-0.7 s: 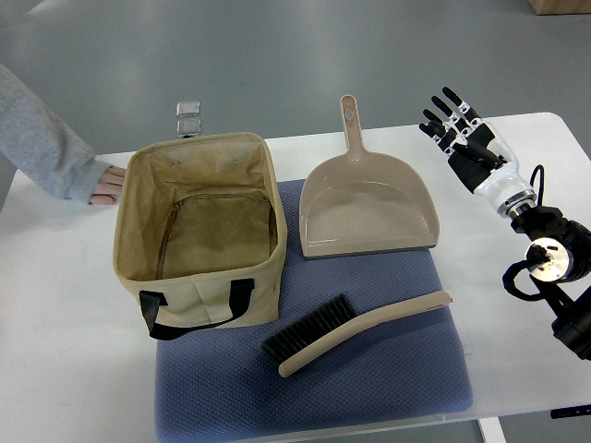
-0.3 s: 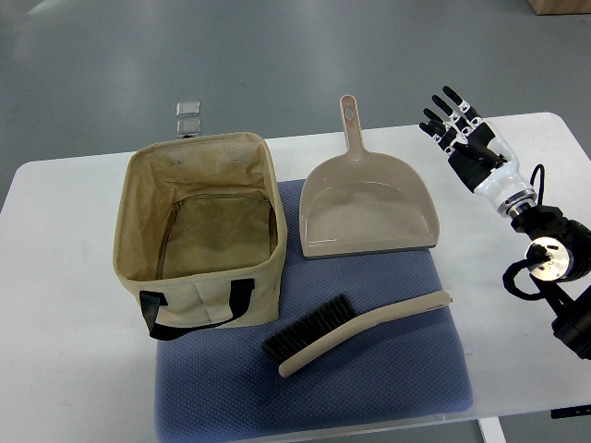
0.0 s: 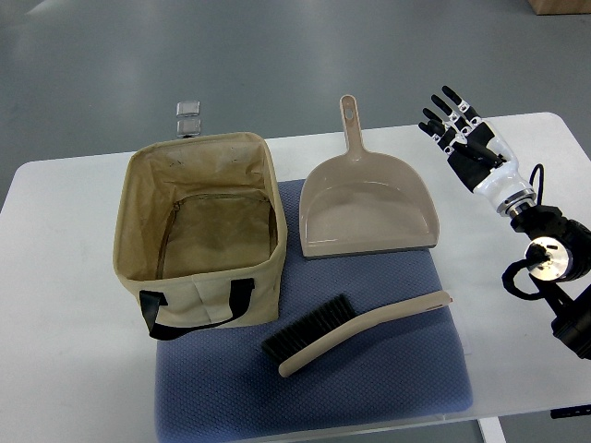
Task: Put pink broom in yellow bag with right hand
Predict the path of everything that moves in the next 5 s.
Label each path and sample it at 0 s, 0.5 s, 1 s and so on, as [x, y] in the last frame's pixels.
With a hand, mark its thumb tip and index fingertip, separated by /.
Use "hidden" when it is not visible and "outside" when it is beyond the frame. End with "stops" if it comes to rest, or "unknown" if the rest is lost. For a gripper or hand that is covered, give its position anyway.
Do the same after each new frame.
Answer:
pink hand broom with black bristles: [349, 330] [349, 330] [349, 330] [349, 330] [349, 330] [349, 330] [349, 330] [349, 330] [350, 321] [360, 252] [375, 111]
black and white robot hand: [454, 146]/[419, 125] [454, 143]/[419, 121] [454, 139]/[419, 117] [437, 143]/[409, 117] [401, 178]/[381, 139] [397, 284]/[340, 220] [407, 324]/[351, 286] [409, 321]/[368, 300] [407, 301]/[382, 290] [417, 212]/[396, 203] [439, 73]/[418, 60]

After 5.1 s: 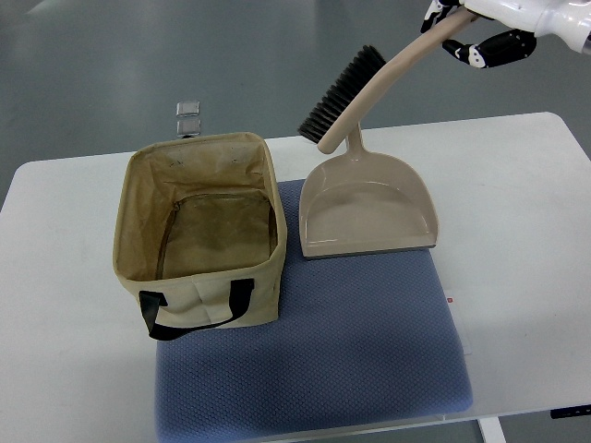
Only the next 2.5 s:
pink hand broom with black bristles: [378, 82] [323, 128] [268, 173] [225, 209] stops
black and white robot hand: [443, 44]/[422, 30] [421, 59]/[413, 32] [399, 73]/[403, 34] [400, 91]/[405, 49] [467, 123]/[437, 104] [460, 152]/[433, 135]

